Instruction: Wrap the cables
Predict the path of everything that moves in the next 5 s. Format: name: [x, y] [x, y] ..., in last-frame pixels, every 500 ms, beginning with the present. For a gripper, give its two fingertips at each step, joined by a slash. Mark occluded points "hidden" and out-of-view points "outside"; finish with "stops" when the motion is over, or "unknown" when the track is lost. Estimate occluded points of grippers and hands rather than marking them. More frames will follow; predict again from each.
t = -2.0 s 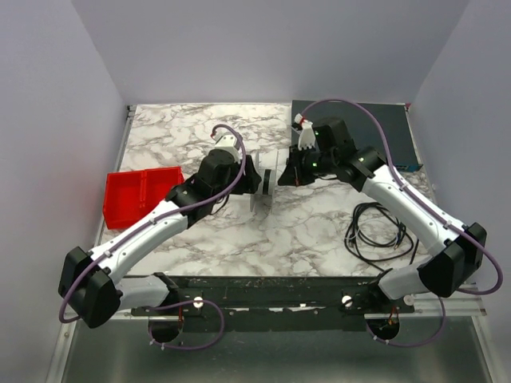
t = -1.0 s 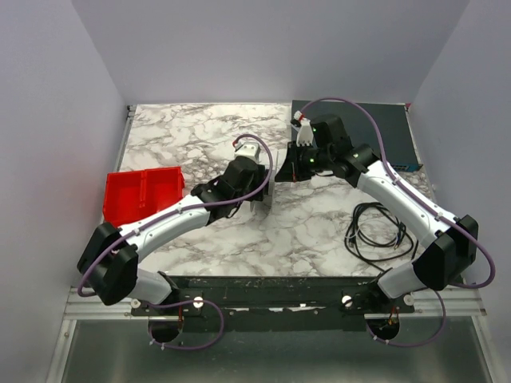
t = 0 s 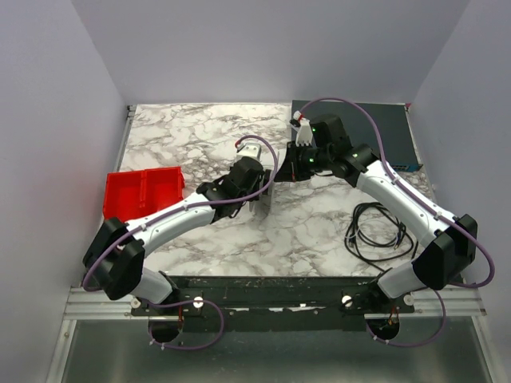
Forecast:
white plastic spool: [263, 183] [263, 183] [267, 182] [263, 176] [256, 168] [253, 163] [253, 163] [253, 165] [249, 159] [242, 128] [238, 112]
thin white wire: [276, 160] [276, 160] [283, 159] [288, 153] [281, 147] [275, 145] [276, 146] [279, 147] [281, 154] [269, 162] [266, 165]
robot's left gripper: [250, 186]/[256, 187] [252, 186]/[252, 186] [253, 187]/[253, 187] [247, 179]/[247, 179] [236, 166]/[236, 166] [237, 168]/[237, 168] [237, 168]/[237, 168] [236, 170]/[236, 170] [232, 172]/[232, 172] [227, 135]/[227, 135] [227, 115]/[227, 115]
robot's right gripper: [276, 179]/[276, 179] [277, 178]/[277, 178] [287, 153]/[296, 153] [297, 142]/[313, 145] [301, 166]/[314, 171] [285, 192]/[297, 193] [280, 191]/[286, 192] [280, 174]/[280, 174] [287, 172]/[287, 172] [271, 198]/[271, 198] [273, 199]/[273, 199]

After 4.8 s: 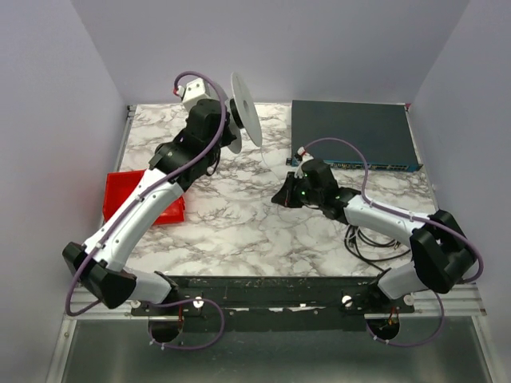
white plastic spool: [238, 114] [238, 109] [250, 128] [256, 140] [263, 152] [267, 158] [274, 151] [271, 138] [260, 128] [249, 118] [243, 114]
thin white wire: [265, 162] [267, 169] [292, 173] [295, 165] [298, 158] [300, 152] [304, 148] [290, 157] [280, 162] [270, 167] [263, 170]
robot's left gripper: [225, 126]/[225, 126] [227, 117]/[227, 117] [238, 134]/[238, 134] [250, 153]/[250, 153] [249, 165]/[249, 165] [251, 163]/[251, 163] [255, 156]/[255, 156] [252, 144]/[252, 144] [243, 124]/[243, 124] [231, 116]/[231, 116] [232, 121]/[232, 121]
robot's right gripper: [273, 200]/[273, 200] [270, 190]/[270, 190] [283, 150]/[283, 150] [286, 119]/[286, 119] [296, 119]/[296, 119] [296, 135]/[298, 135] [290, 147]/[293, 147] [281, 162]/[283, 162] [269, 187]/[271, 187] [263, 196]/[263, 196] [260, 196]/[260, 196]

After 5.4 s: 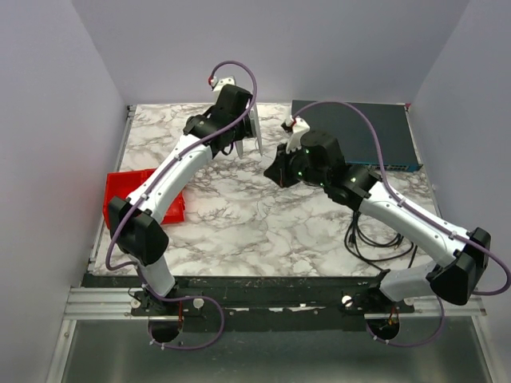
white plastic spool: [248, 126] [260, 147] [267, 160] [270, 164] [273, 159] [277, 149] [277, 132] [275, 118] [271, 107] [266, 100] [263, 97]
thin white wire: [262, 172] [277, 155] [289, 144] [305, 139] [304, 142] [302, 149] [293, 153] [283, 153] [276, 153] [270, 152] [263, 148]
robot's left gripper: [236, 131]/[236, 131] [249, 155]/[249, 155] [253, 163]/[253, 163] [255, 166]/[255, 166] [256, 163]/[256, 163] [258, 154]/[258, 154] [260, 138]/[260, 138] [258, 124]/[258, 124] [255, 116]/[255, 116] [247, 110]/[247, 110] [240, 107]/[240, 107]
robot's right gripper: [266, 172]/[266, 172] [287, 138]/[287, 138] [300, 127]/[300, 127] [311, 133]/[311, 133] [304, 142]/[308, 142] [290, 151]/[293, 150] [280, 160]/[284, 159] [272, 161]/[277, 161] [267, 168]/[271, 168] [255, 176]/[258, 176] [249, 184]/[252, 184]

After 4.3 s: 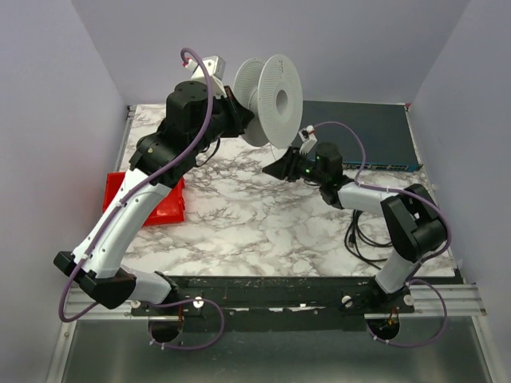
white plastic spool: [268, 101] [264, 98] [260, 95] [260, 92] [265, 87] [270, 86] [272, 85] [262, 75] [245, 69] [237, 75] [244, 92]
thin white wire: [273, 153] [266, 150] [260, 146] [257, 141] [260, 136] [264, 138] [266, 142] [265, 140] [261, 141] [257, 138] [269, 129]
robot's left gripper: [251, 113]/[251, 113] [243, 107]/[243, 107] [240, 106]/[240, 106] [247, 110]/[247, 110] [250, 102]/[250, 102] [256, 106]/[256, 106] [258, 106]/[258, 106] [247, 95]/[247, 95] [233, 86]/[233, 86] [226, 89]/[226, 89] [236, 103]/[236, 103]
robot's right gripper: [263, 170]/[267, 170] [249, 181]/[251, 181] [257, 182]/[265, 182] [250, 148]/[264, 148] [254, 134]/[269, 135] [257, 135]/[273, 136] [253, 127]/[260, 127] [239, 168]/[239, 168] [249, 181]/[249, 181] [264, 173]/[264, 173] [278, 139]/[278, 139]

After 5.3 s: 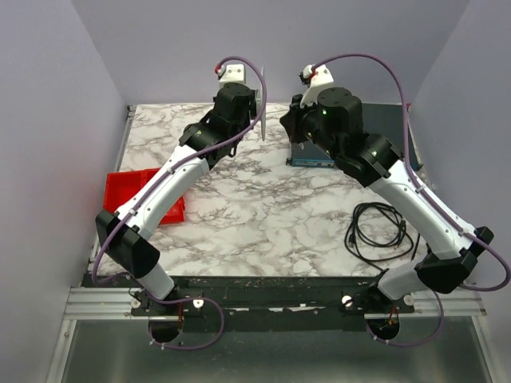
white plastic spool: [250, 105] [266, 127] [274, 133] [270, 124] [267, 112] [267, 100] [260, 85] [259, 83] [258, 81] [263, 77] [271, 75]
thin white wire: [285, 124] [292, 115] [307, 119] [307, 134] [303, 140] [292, 146] [295, 123] [293, 111] [292, 99] [297, 88] [305, 85]
robot's left gripper: [240, 114]/[240, 114] [252, 134]/[252, 134] [257, 139]/[257, 139] [253, 132]/[253, 132] [250, 123]/[250, 123] [251, 114]/[251, 114] [247, 102]/[247, 102] [244, 101]/[244, 101] [244, 100]/[244, 100] [249, 92]/[249, 92] [258, 93]/[258, 93]
robot's right gripper: [283, 118]/[283, 118] [289, 88]/[289, 88] [308, 96]/[308, 96] [305, 122]/[305, 122] [287, 134]/[287, 134] [276, 138]/[276, 138] [268, 147]/[269, 147] [267, 151]/[268, 151] [269, 151]/[271, 151] [264, 139]/[270, 138] [265, 120]/[274, 120]

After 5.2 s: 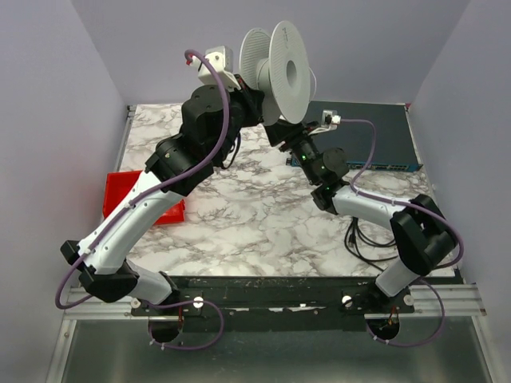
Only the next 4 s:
white plastic spool: [275, 74] [277, 76] [277, 76] [278, 74] [271, 67] [264, 70] [262, 77] [260, 83] [263, 99]
thin white wire: [308, 84] [311, 85] [312, 85] [311, 85] [288, 104] [277, 121] [275, 129] [273, 136] [276, 132]
robot's left gripper: [260, 93]/[260, 93] [263, 94]/[263, 94] [264, 94]/[264, 94] [264, 94]/[264, 94] [257, 81]/[257, 81] [251, 83]/[251, 83] [250, 89]/[250, 89] [251, 96]/[251, 96] [252, 109]/[252, 109]
robot's right gripper: [265, 118]/[274, 118] [267, 115]/[277, 116] [268, 110]/[277, 111] [272, 112]/[273, 112] [262, 141]/[262, 141] [264, 153]/[264, 153] [263, 166]/[263, 166] [261, 175]/[261, 175] [271, 152]/[271, 152]

